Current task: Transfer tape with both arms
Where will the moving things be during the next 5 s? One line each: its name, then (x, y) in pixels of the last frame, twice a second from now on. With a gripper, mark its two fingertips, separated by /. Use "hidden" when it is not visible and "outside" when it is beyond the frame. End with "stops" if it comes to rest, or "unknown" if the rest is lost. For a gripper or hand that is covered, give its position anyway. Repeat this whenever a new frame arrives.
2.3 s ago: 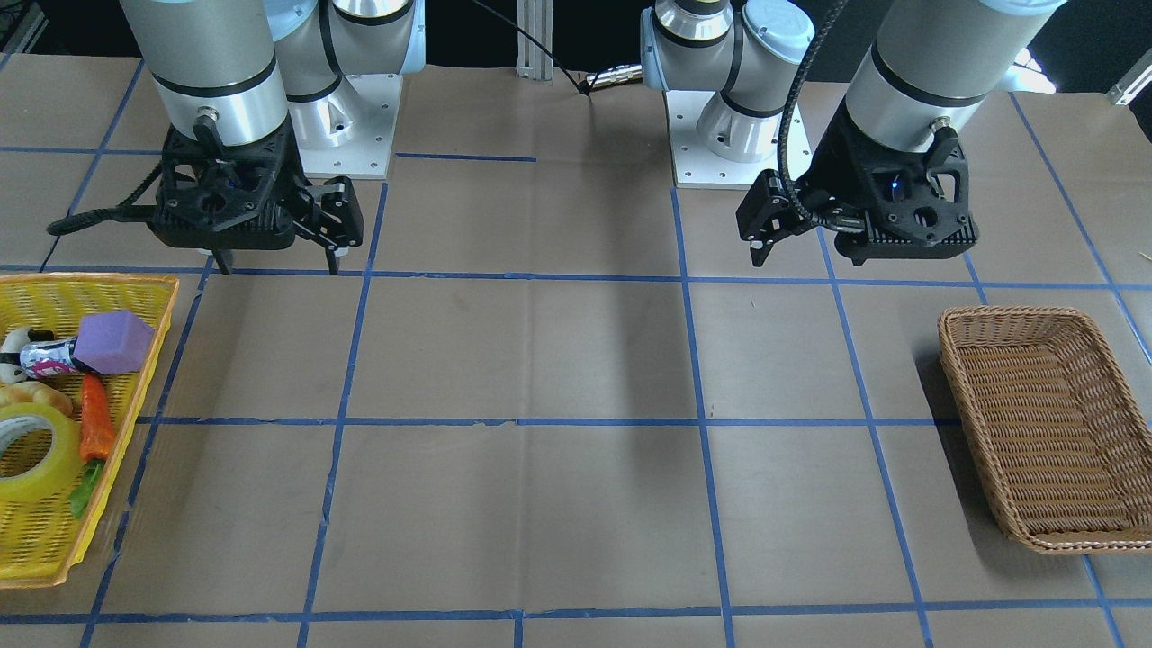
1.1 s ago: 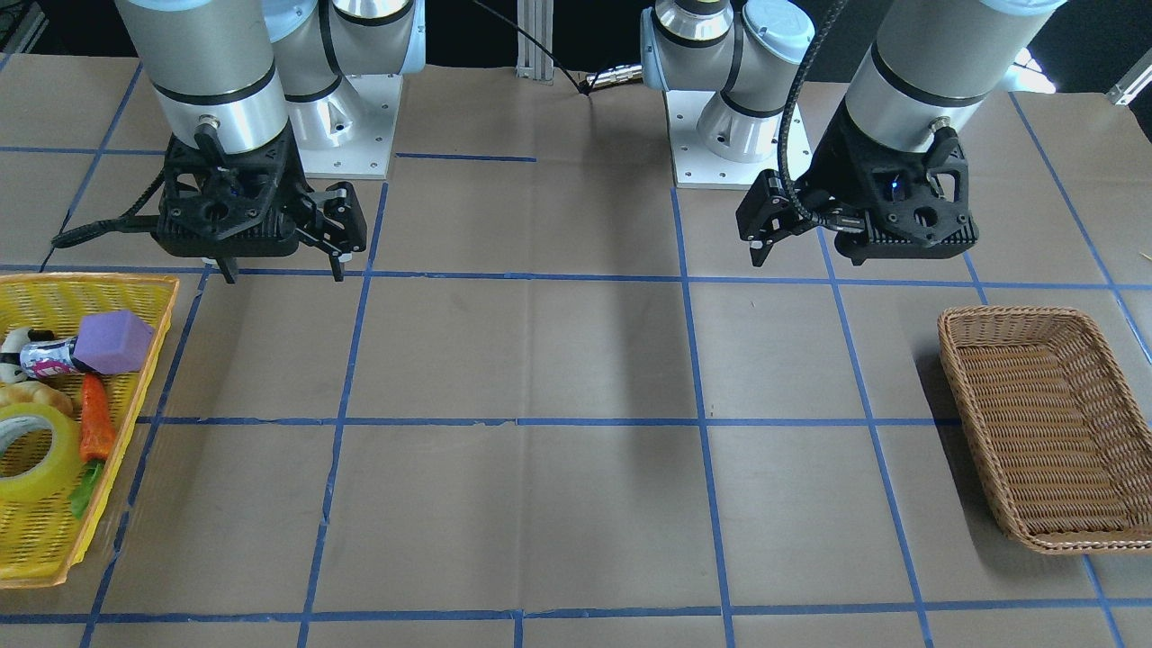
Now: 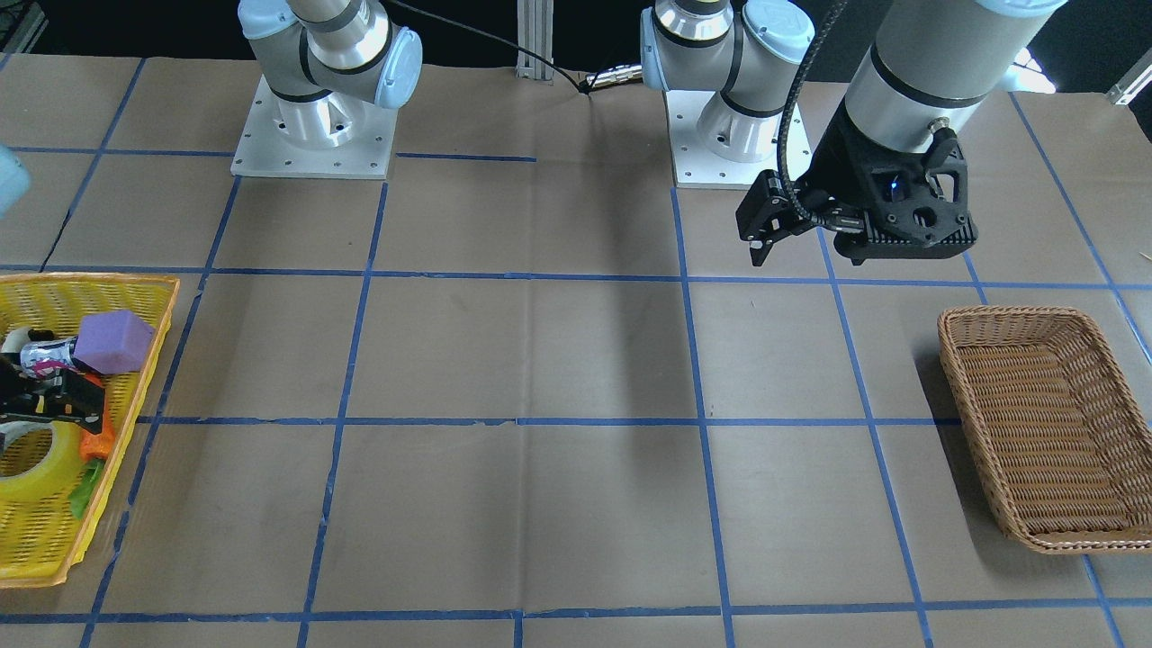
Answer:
yellow tape roll: (31, 452) (31, 452) (31, 452) (27, 454) (24, 451) (21, 439) (119, 428) (248, 422) (348, 419) (449, 417) (482, 416)
robot's left gripper: (849, 259)/(759, 260) (848, 259)/(758, 260) (848, 259)/(758, 260) (847, 263)/(757, 264) (849, 263)/(759, 264) (850, 263)/(760, 265) (851, 263)/(761, 264) (855, 261)/(766, 262) (862, 259)/(772, 261) (848, 275)/(764, 278) (729, 329)/(656, 339)
robot's right gripper: (97, 426)/(7, 443) (81, 442)/outside (105, 424)/(32, 452) (87, 425)/(51, 439) (60, 432)/(42, 438) (51, 422)/(33, 428) (117, 393)/(97, 397) (375, 394)/(358, 397) (510, 389)/(495, 392) (507, 395)/(451, 407) (412, 368)/(319, 377)

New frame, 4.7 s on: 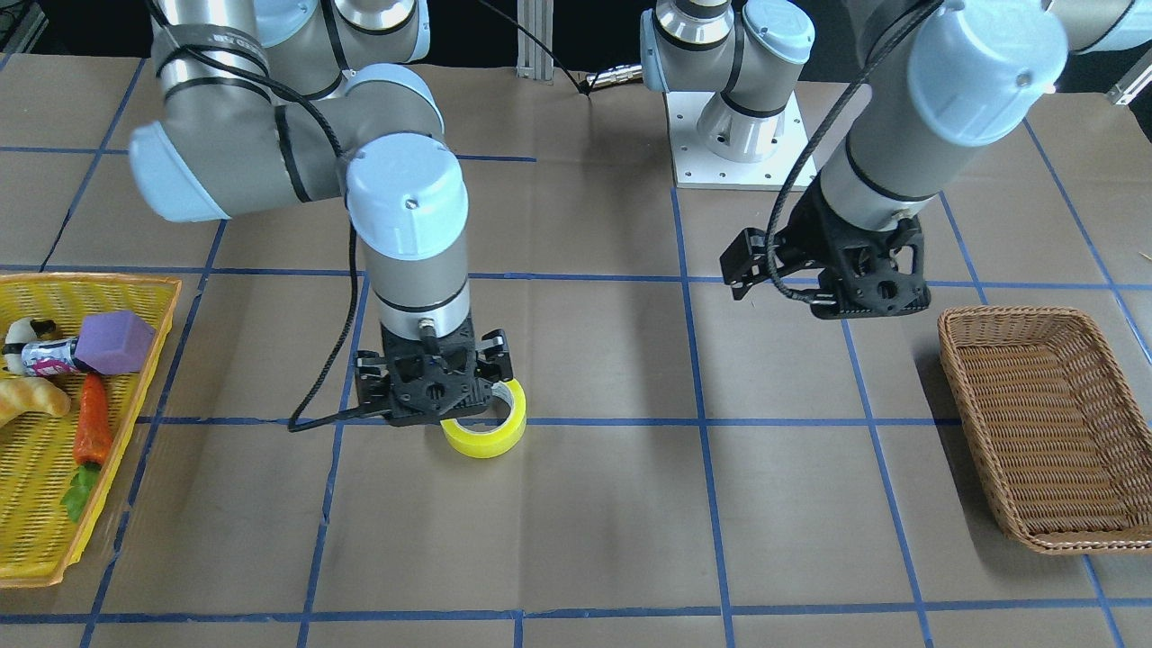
yellow tape roll: (482, 416) (482, 416) (482, 416) (484, 415) (491, 408) (578, 395) (752, 373) (881, 373) (962, 395) (1043, 416) (1048, 418)
robot's left gripper: (819, 288)/(740, 293) (679, 351)/(609, 362) (577, 395)/(511, 404) (553, 403)/(493, 407) (535, 408)/(512, 409) (584, 409)/(568, 410) (776, 377)/(759, 377) (975, 370)/(959, 370) (1131, 405)/(1114, 405) (1102, 415)/(1084, 413) (1141, 405)/(1078, 399)
robot's right gripper: (479, 396)/(406, 408) (386, 345)/(289, 351) (356, 305)/(256, 307) (344, 305)/(245, 308) (325, 294)/(227, 296) (333, 260)/(238, 262) (354, 237)/(260, 243) (357, 230)/(265, 237) (349, 233)/(255, 239) stops

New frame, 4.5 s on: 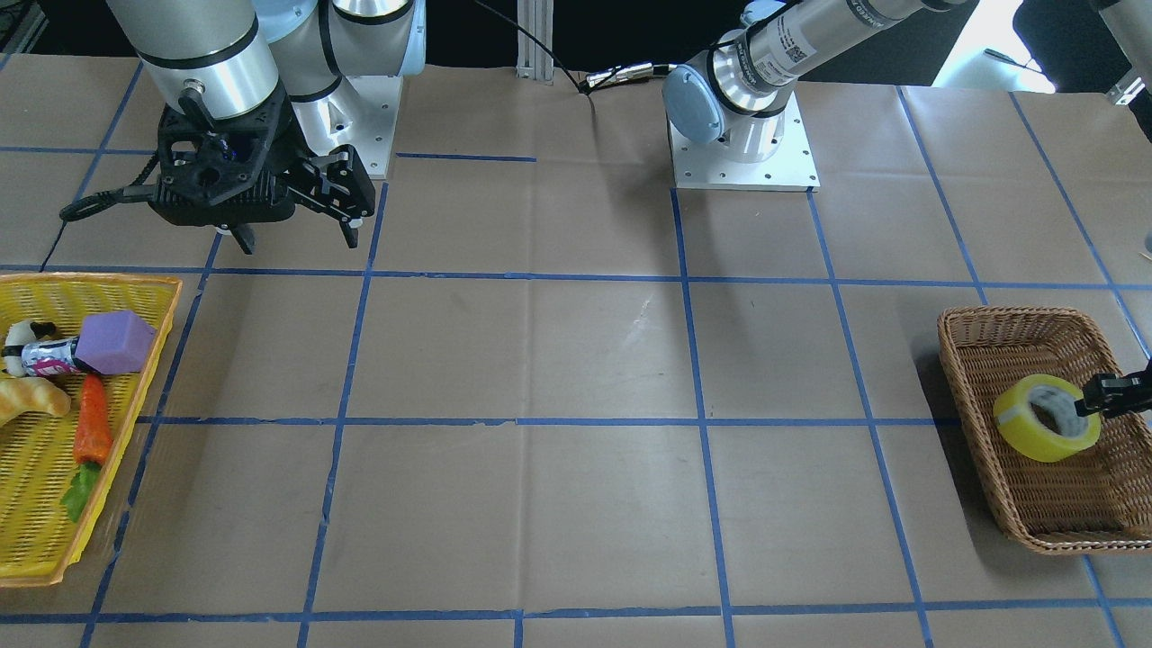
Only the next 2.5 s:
robot's left gripper: (1103, 414)/(1083, 413) (1143, 404)/(1077, 398) (1050, 357)/(974, 347) (881, 276)/(797, 279) (822, 259)/(739, 261) (837, 256)/(751, 259)

